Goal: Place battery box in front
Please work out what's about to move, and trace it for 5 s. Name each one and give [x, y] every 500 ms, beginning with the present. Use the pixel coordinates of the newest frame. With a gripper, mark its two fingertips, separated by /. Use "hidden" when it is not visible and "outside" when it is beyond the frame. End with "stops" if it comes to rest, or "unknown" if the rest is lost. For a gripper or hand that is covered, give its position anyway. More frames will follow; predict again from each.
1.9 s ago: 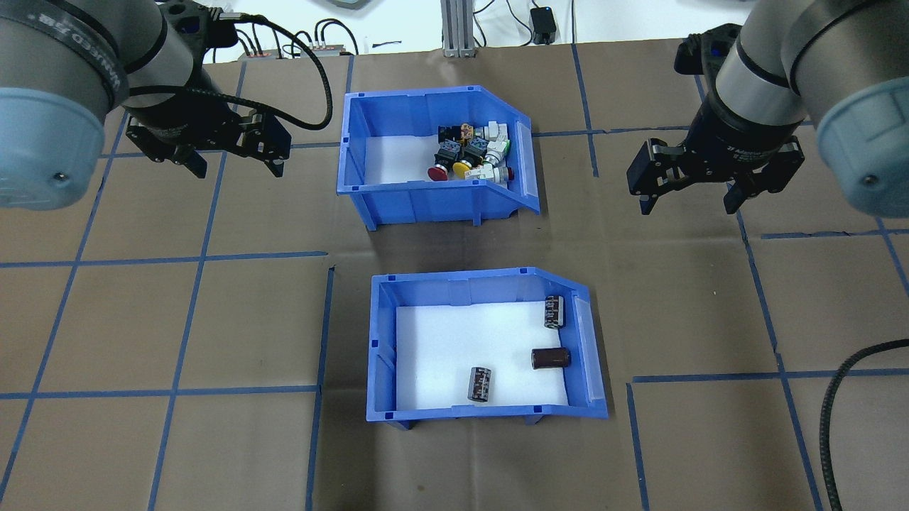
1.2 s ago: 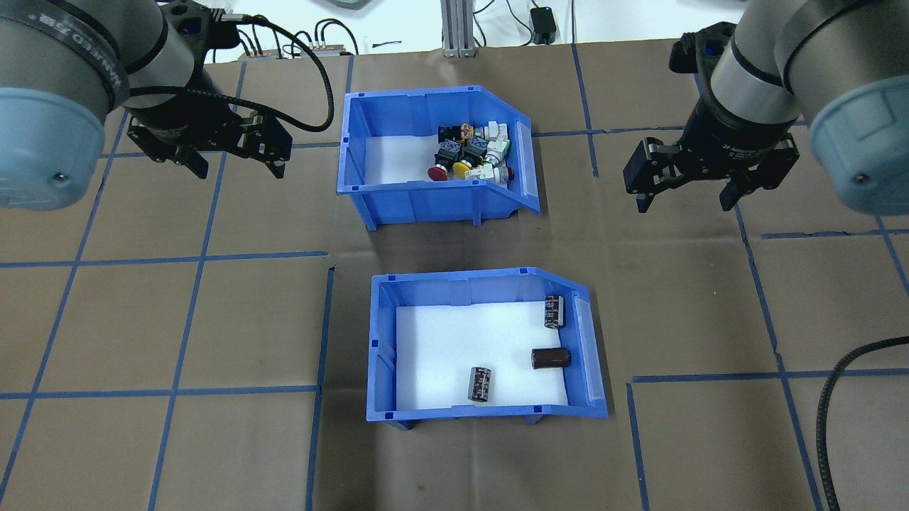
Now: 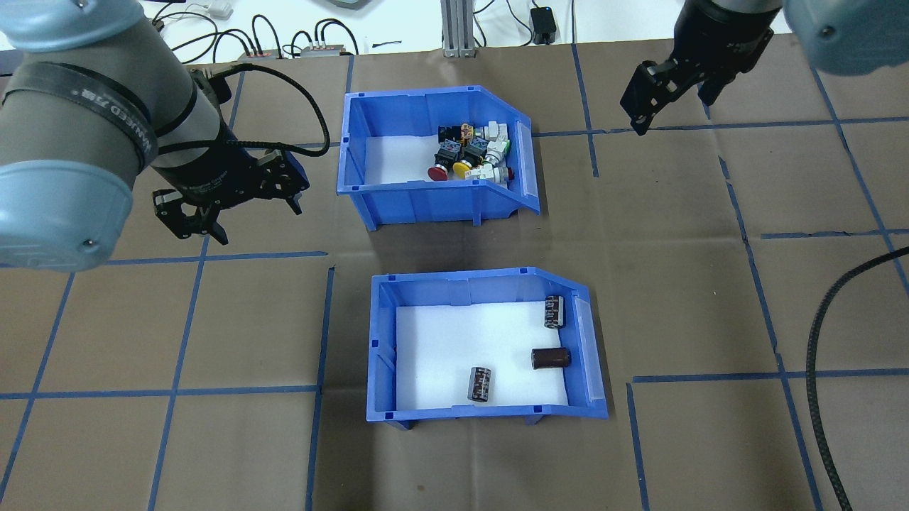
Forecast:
blue bin with black batteries: [484, 345] [484, 345] [484, 345] [484, 345] [484, 345] [484, 345] [484, 345] [484, 345] [484, 344] [488, 330] [435, 294]
blue bin with colorful push buttons: [438, 156] [438, 156] [438, 156] [438, 156] [438, 156] [438, 156] [437, 156] [438, 152] [459, 131] [518, 101] [627, 77]
left gripper: [223, 241]/[298, 212] [282, 330]/[337, 271] [342, 409]/[374, 333] [398, 458]/[408, 377] [437, 470]/[435, 391] [451, 451]/[448, 377] [449, 437]/[446, 368] [449, 428]/[448, 370] [450, 418]/[449, 396] [457, 405]/[456, 387] [399, 364]/[399, 347]
right gripper: [639, 132]/[706, 102] [592, 105]/[640, 60] [510, 117]/[538, 66] [444, 156]/[459, 98] [409, 190]/[418, 128] [406, 211]/[414, 151] [409, 212]/[415, 163] [409, 194]/[413, 171] [428, 167]/[431, 147] [490, 134]/[491, 115] [609, 109]/[609, 90]

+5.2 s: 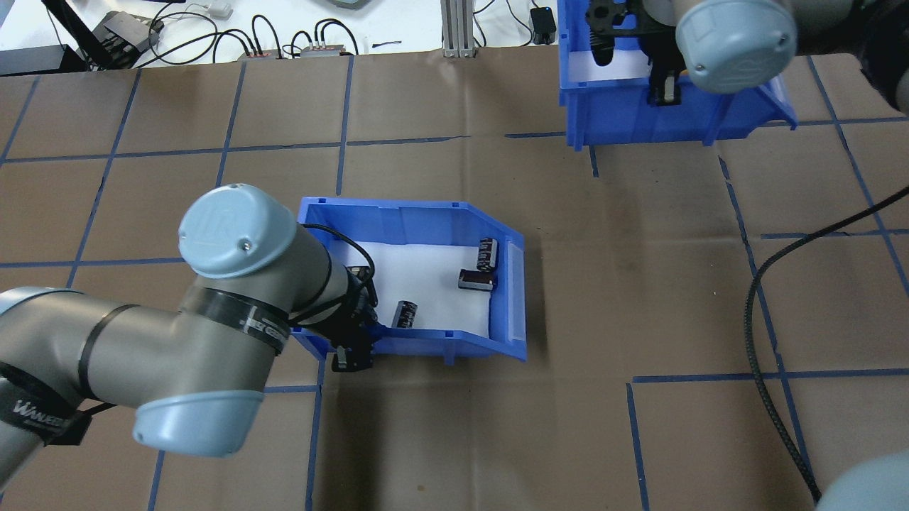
blue bin with black batteries: [409, 278] [372, 228] [389, 153] [431, 144] [492, 132] [495, 137] [490, 148] stops
blue bin with colorful push buttons: [673, 70] [714, 105] [748, 169] [748, 181] [747, 197] [745, 212] [734, 260] [711, 277] [681, 294] [623, 320] [589, 323]
left gripper: [369, 345]/[371, 328] [329, 285]/[333, 269] [359, 196]/[359, 182] [404, 184]/[403, 170] [469, 169]/[466, 155] [473, 174]/[470, 158] [472, 184]/[465, 148] [448, 191]/[446, 149] [412, 200]/[418, 154] [287, 269]/[349, 223] [225, 285]/[307, 259]
right gripper: [660, 101]/[659, 81] [739, 152]/[735, 133] [807, 234]/[800, 211] [808, 248]/[801, 225] [807, 265]/[801, 244] [802, 281]/[798, 260] [780, 341]/[777, 320] [755, 360]/[752, 339] [721, 379]/[720, 358] [635, 407]/[634, 385] [588, 409]/[587, 388]

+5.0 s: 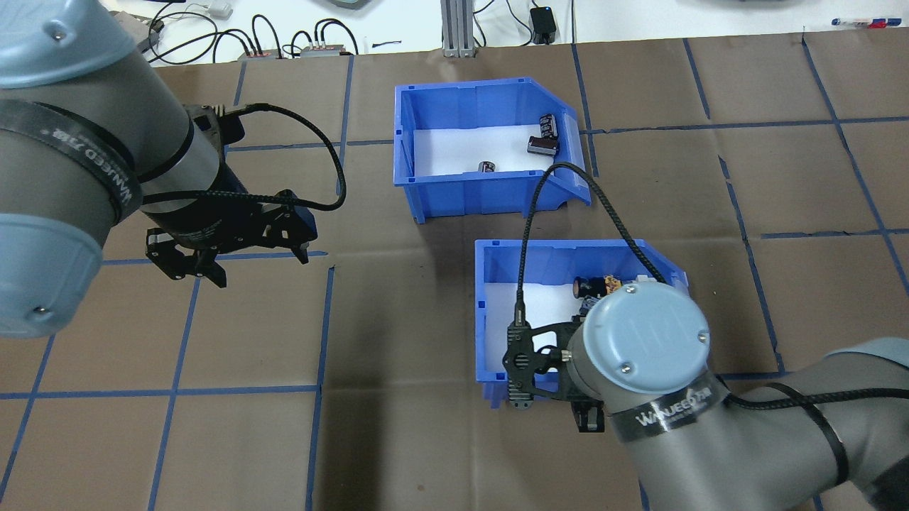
blue bin with colorful push buttons: [587, 322] [541, 309] [531, 318] [529, 328] [525, 338] [518, 343] stops
left gripper: [222, 285]/[304, 261] [201, 268]/[283, 271] [175, 253]/[260, 257] [175, 243]/[260, 247] [177, 241]/[264, 245] [188, 237]/[272, 237] [191, 237]/[274, 237] [193, 236]/[275, 236] stops
right gripper: [585, 409]/[584, 387] [524, 392]/[523, 370] [513, 400]/[512, 379] [511, 409]/[510, 381] [515, 424]/[512, 360] [532, 409]/[530, 341] [580, 355]/[593, 291] [654, 244]/[717, 205] [656, 159]/[738, 148] [646, 164]/[727, 158] [643, 169]/[724, 164]

